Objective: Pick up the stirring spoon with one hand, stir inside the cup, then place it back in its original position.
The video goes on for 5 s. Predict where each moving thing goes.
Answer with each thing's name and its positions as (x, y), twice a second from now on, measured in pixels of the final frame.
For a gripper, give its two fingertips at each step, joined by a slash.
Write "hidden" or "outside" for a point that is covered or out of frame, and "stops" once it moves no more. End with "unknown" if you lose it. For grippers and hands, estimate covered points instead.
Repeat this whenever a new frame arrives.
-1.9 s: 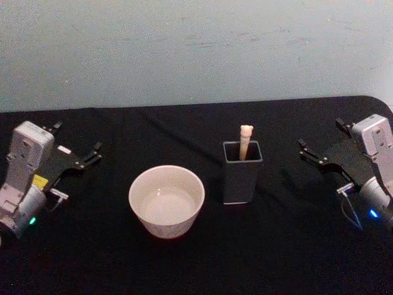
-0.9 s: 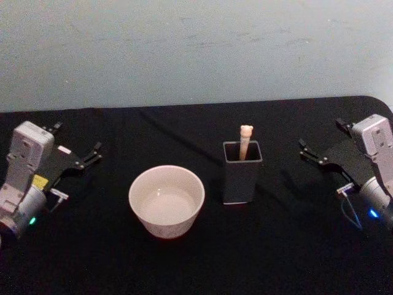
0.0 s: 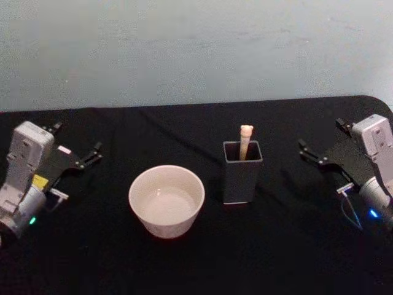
robot's right gripper: (304, 143)/(339, 123) (298, 137)/(333, 117) (272, 136)/(302, 113) (255, 146)/(276, 120) (244, 143)/(263, 118) (236, 144)/(253, 119) (232, 148)/(249, 122) (229, 150)/(246, 123) (229, 148)/(245, 124) (233, 141)/(241, 129) (237, 138)/(240, 132)

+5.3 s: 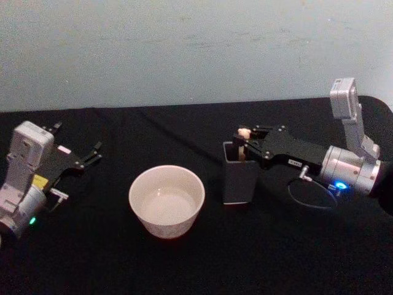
metal spoon with beige handle: (240, 161) (247, 141) (249, 119) (232, 105) (195, 128) (175, 156) (168, 169) (170, 172) (168, 180) (166, 189) (165, 188)
robot's right gripper: (237, 137)/(241, 131) (245, 115)/(250, 109) (250, 90)/(256, 84) (232, 77)/(238, 71) (191, 99)/(197, 91) (169, 133)/(174, 125) (161, 145)/(166, 138) (162, 150)/(167, 143) (176, 153)/(181, 146) (169, 175)/(174, 167) (153, 166)/(158, 158)

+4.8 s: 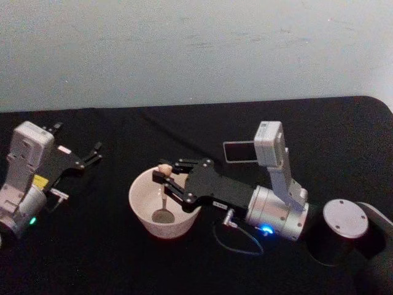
metal spoon with beige handle: (164, 194) (167, 178) (185, 176) (182, 189) (168, 191) (174, 176) (182, 177) (169, 186) (162, 180) (168, 176) (165, 185)
robot's right gripper: (157, 173)/(162, 165) (159, 155)/(164, 148) (179, 153)/(184, 146) (178, 169)/(183, 161) (158, 167)/(163, 160) (167, 150)/(172, 144) (179, 153)/(185, 146) (160, 171)/(165, 163) (153, 155)/(158, 148) (164, 151)/(169, 144) (178, 155)/(183, 148)

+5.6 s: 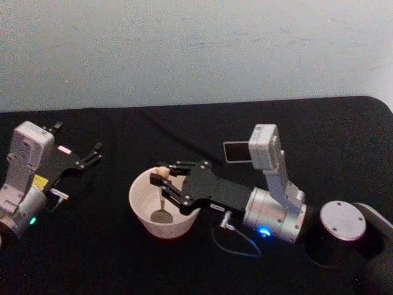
metal spoon with beige handle: (162, 195) (163, 173) (171, 171) (179, 144) (212, 119) (243, 117) (244, 133) (245, 150) (244, 162) (244, 164) (246, 162)
robot's right gripper: (154, 176)/(159, 168) (155, 151)/(161, 144) (163, 149)/(169, 142) (174, 122)/(180, 114) (210, 93)/(217, 85) (242, 92)/(250, 85) (246, 105)/(254, 99) (246, 121)/(253, 117) (243, 137)/(250, 133) (242, 140)/(249, 136) (235, 142)/(254, 131)

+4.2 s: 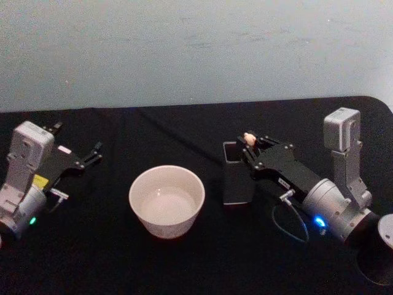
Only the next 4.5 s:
metal spoon with beige handle: (243, 165) (244, 163) (248, 161) (251, 159) stops
robot's right gripper: (242, 140)/(249, 136) (240, 140)/(250, 134) (232, 144)/(257, 129) (230, 135)/(263, 116) (275, 92)/(315, 78) (275, 142)/(311, 131) stops

